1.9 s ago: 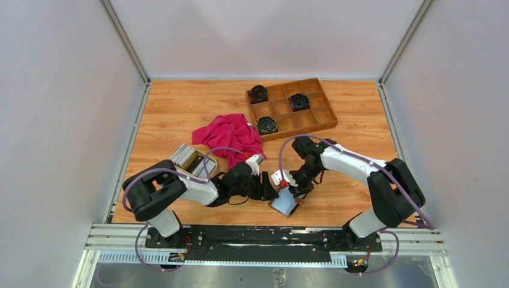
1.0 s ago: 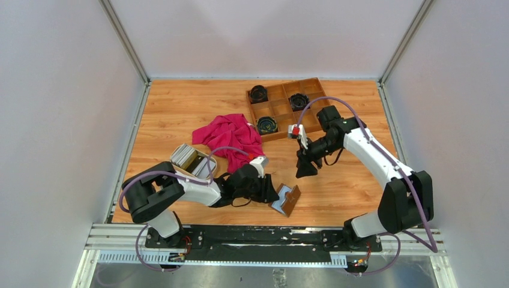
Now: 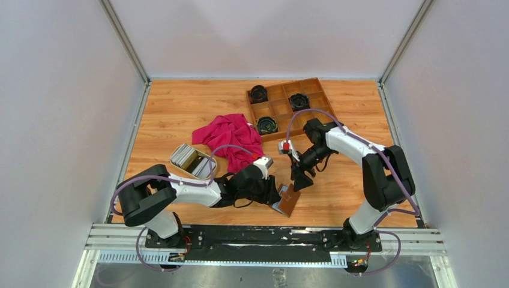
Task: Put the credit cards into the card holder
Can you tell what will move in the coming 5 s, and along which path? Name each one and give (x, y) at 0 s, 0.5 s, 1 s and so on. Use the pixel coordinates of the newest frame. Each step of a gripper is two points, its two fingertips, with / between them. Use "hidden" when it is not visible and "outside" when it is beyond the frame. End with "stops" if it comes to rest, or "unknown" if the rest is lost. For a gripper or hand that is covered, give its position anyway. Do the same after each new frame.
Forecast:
brown leather card holder: (286, 200) (286, 203) (285, 182) (284, 182) (284, 179) (282, 170) (280, 166) (278, 164) (276, 166) (277, 166) (276, 172)
robot's left gripper: (273, 195)/(281, 198) (274, 195)/(282, 198) (261, 183)/(272, 188) (254, 172)/(267, 182) (266, 171)/(275, 178) (264, 172)/(268, 171) (266, 169)/(267, 166) (268, 164)/(268, 161) (270, 161)/(270, 161) (270, 160)/(270, 160) (266, 172)/(266, 172)
robot's right gripper: (294, 191)/(291, 180) (290, 190)/(290, 190) (292, 176)/(292, 176) (294, 179)/(294, 179) (292, 170)/(292, 170) (291, 159)/(291, 159) (291, 154)/(291, 154) (289, 154)/(289, 154) (293, 159)/(293, 159) (298, 171)/(294, 160) (292, 164)/(292, 160)

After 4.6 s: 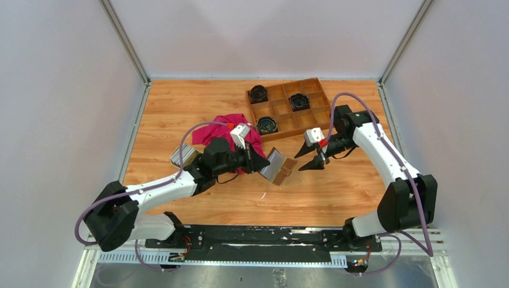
brown leather card holder: (278, 166) (276, 174) (274, 182) (275, 183) (274, 181) (272, 182) (270, 182) (269, 182) stops
robot's left gripper: (269, 162)/(269, 162) (267, 173)/(267, 173) (265, 174)/(266, 174) (262, 177)/(270, 178) (262, 178)/(272, 179) (262, 178)/(262, 178) (259, 183)/(259, 183) (260, 181)/(260, 181) (258, 182)/(258, 182) (257, 183)/(257, 183) (255, 192)/(257, 191)
robot's right gripper: (299, 170)/(294, 158) (290, 166)/(290, 163) (274, 169)/(275, 169) (278, 175)/(280, 176) (278, 176)/(280, 176) (279, 175)/(282, 175) (281, 165)/(283, 164) (270, 179)/(271, 179) (274, 174)/(274, 173) (274, 185)/(274, 185) (269, 183)/(269, 183)

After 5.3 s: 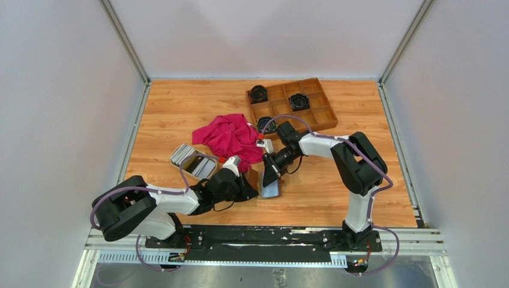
robot's left gripper: (257, 192)/(258, 192) (255, 194)/(258, 194) (245, 184)/(253, 186) (258, 178)/(263, 179) (248, 191)/(250, 191) (250, 189)/(251, 189) (253, 188)/(255, 188) (256, 187)/(258, 187) (258, 186)/(259, 186) (258, 186)/(260, 186) (251, 178)/(254, 179)
robot's right gripper: (263, 186)/(263, 186) (261, 187)/(261, 187) (261, 187)/(261, 186) (261, 187)/(261, 186) (263, 186)/(263, 185) (272, 184)/(272, 184) (280, 189)/(280, 189) (278, 182)/(278, 181) (277, 182)/(275, 174) (275, 188)/(264, 177) (275, 189)/(264, 180)

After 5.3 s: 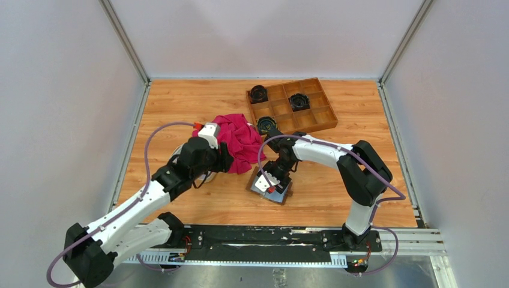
robot's left gripper: (221, 156)/(233, 158) (192, 149)/(213, 155) (195, 156)/(213, 163) (196, 151)/(213, 160) (203, 159)/(209, 164) (204, 163)/(208, 166) (203, 164)/(204, 165) (202, 160)/(202, 160) (204, 157)/(204, 157) (195, 156)/(207, 163) (193, 156)/(208, 164)

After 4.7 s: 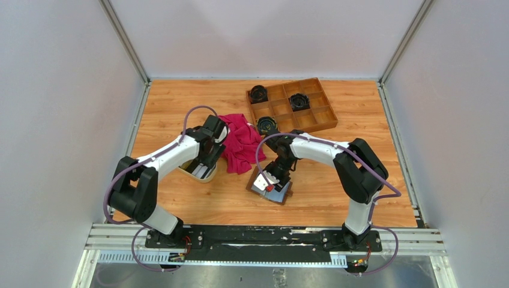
robot's left gripper: (196, 157)/(208, 164) (190, 152)/(208, 162) (195, 159)/(207, 165) (196, 160)/(201, 162) (194, 155)/(194, 155) (194, 156)/(195, 156) (197, 156)/(197, 156) (198, 158)/(200, 159) (190, 155)/(191, 155) stops

